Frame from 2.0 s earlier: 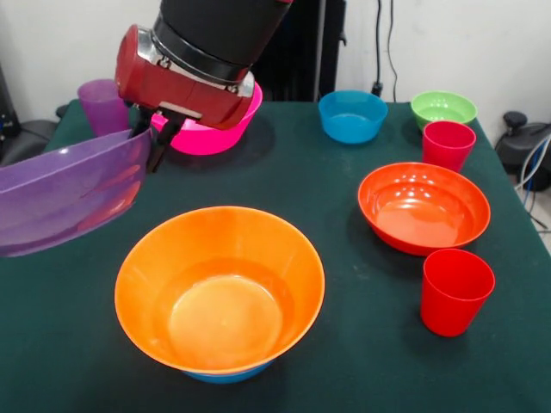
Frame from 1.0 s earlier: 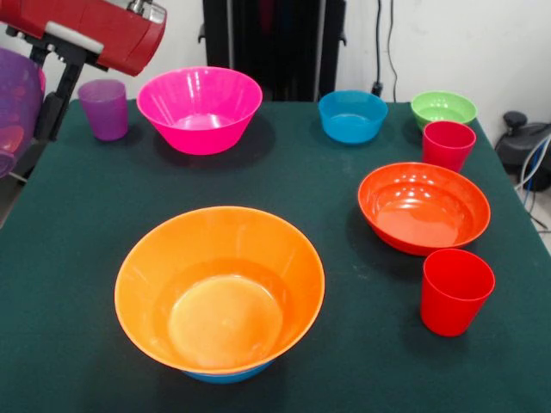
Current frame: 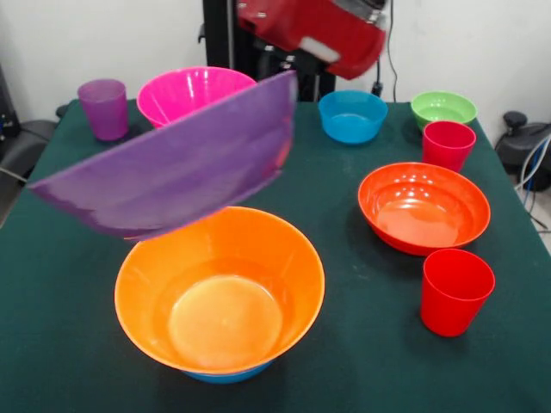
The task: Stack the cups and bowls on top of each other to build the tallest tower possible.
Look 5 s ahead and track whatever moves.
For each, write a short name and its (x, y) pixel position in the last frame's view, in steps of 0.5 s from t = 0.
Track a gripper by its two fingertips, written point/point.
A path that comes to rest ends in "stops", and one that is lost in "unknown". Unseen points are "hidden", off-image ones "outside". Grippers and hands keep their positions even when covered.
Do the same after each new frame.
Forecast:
purple shallow bowl: (170, 162) (259, 163) (330, 174) (402, 238) (379, 287) (257, 252) (224, 195) (356, 174) (438, 183) (387, 236) (209, 278)
gripper: (290, 142)/(290, 142) (351, 135)/(351, 135) (403, 152)/(403, 152) (452, 202)/(452, 202) (407, 230)/(407, 230) (336, 181)/(336, 181) (324, 136)/(324, 136) (430, 130)/(430, 130) (465, 149)/(465, 149) (374, 211)/(374, 211) (261, 236)/(261, 236)

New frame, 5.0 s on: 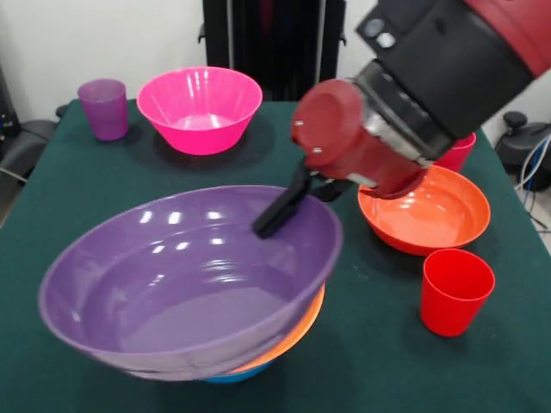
purple shallow bowl: (190, 282) (171, 271) (264, 269) (288, 256) (208, 201) (154, 177) (145, 191) (153, 208) (161, 224) (168, 245) (182, 261)
gripper: (279, 237)/(279, 237) (261, 228)/(261, 228) (321, 226)/(321, 226) (340, 216)/(340, 216) (282, 165)/(282, 165) (235, 145)/(235, 145) (225, 161)/(225, 161) (227, 178)/(227, 178) (230, 191)/(230, 191) (231, 206)/(231, 206) (239, 224)/(239, 224)

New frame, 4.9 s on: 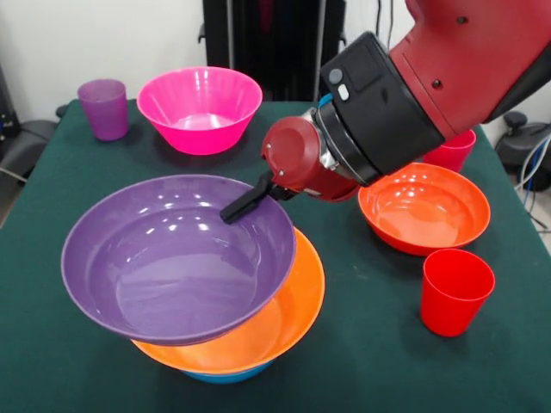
purple shallow bowl: (178, 260) (198, 266) (227, 268) (238, 268) (240, 268) (234, 268) (227, 268) (213, 268) stops
gripper: (237, 221)/(237, 221) (250, 227)/(250, 227) (273, 228)/(273, 228) (283, 228)/(283, 228) (283, 228)/(283, 228) (279, 228)/(279, 228) (271, 228)/(271, 228) (262, 228)/(262, 228) stops

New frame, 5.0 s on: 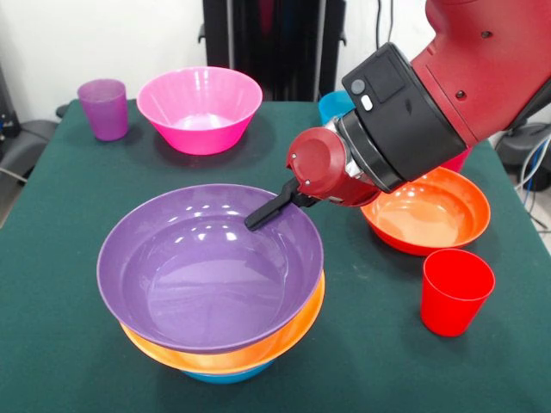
purple shallow bowl: (210, 268) (210, 268) (211, 270) (212, 273) (212, 276) (212, 276) (206, 303) (203, 302) (203, 301) (206, 306) (212, 304)
large orange bowl: (220, 290) (220, 290) (220, 290) (220, 290) (220, 290) (220, 290) (206, 297) (202, 308) (199, 308) (198, 306) (206, 304)
blue bowl: (225, 336) (225, 336) (225, 336) (225, 336) (225, 336) (225, 336) (222, 339) hidden (223, 349) hidden hidden
gripper: (260, 228)/(260, 228) (260, 228)/(260, 228) (260, 229)/(260, 229) (260, 233)/(260, 233) (260, 235)/(260, 235) (260, 235)/(260, 235) (270, 236)/(249, 234) (270, 236)/(249, 234) (271, 237)/(249, 235) (271, 237)/(249, 234) (281, 233)/(260, 231)

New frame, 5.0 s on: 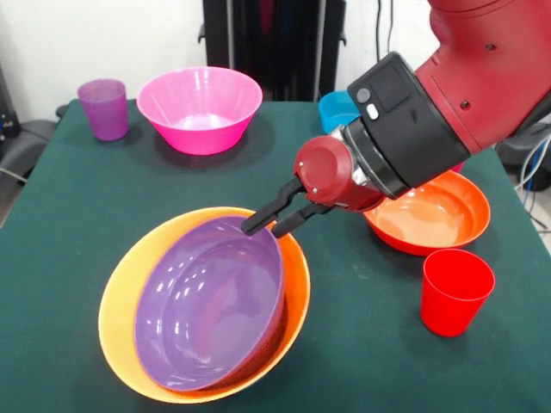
purple shallow bowl: (210, 304) (231, 309) stops
large orange bowl: (204, 305) (223, 301) stops
gripper: (277, 235)/(256, 232) (306, 221)/(287, 217) (349, 173)/(330, 166) (358, 161)/(341, 153) (353, 163)/(334, 155) (336, 168)/(313, 161) (362, 196)/(337, 192) (436, 211)/(410, 210) (525, 206)/(499, 208) outside outside

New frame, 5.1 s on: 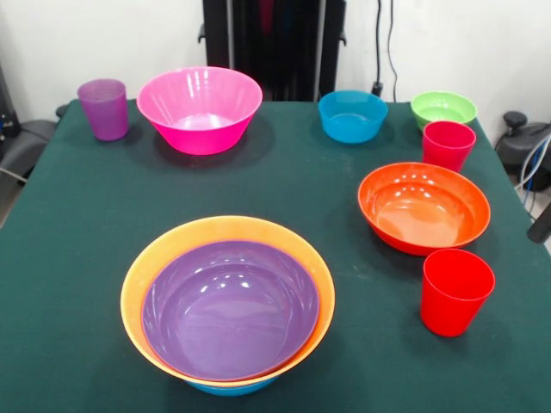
gripper: outside/(549, 237) (545, 246)/(519, 250) (497, 268)/(470, 272) (476, 285)/(449, 290) (489, 284)/(464, 289) (502, 282)/(479, 287) (508, 281)/(484, 286) (505, 281)/(480, 283) (514, 278)/(488, 279) (517, 280)/(493, 283) (494, 289)/(472, 291)

